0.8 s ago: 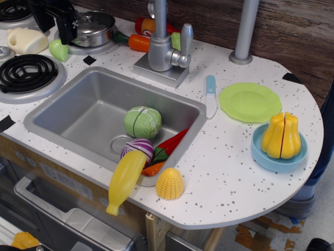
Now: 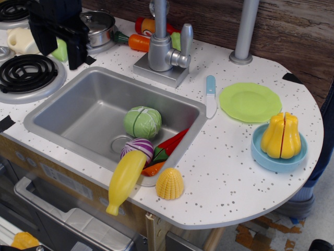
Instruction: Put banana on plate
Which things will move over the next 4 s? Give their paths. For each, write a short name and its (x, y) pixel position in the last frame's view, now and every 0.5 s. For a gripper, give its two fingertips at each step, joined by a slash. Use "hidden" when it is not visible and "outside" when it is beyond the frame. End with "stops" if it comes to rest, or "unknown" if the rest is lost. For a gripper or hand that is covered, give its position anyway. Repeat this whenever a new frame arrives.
yellow toy banana: (125, 180) (125, 180) (125, 180) (125, 180) (125, 181) (125, 182) (138, 169) (171, 133) (204, 98)
black robot gripper: (47, 54)/(75, 68) (65, 87)/(97, 100) (83, 120)/(119, 131) (101, 152)/(141, 162) (107, 166)/(144, 173) (110, 174)/(142, 180) (125, 165)/(155, 171) (157, 131)/(187, 137) (189, 97)/(220, 103)

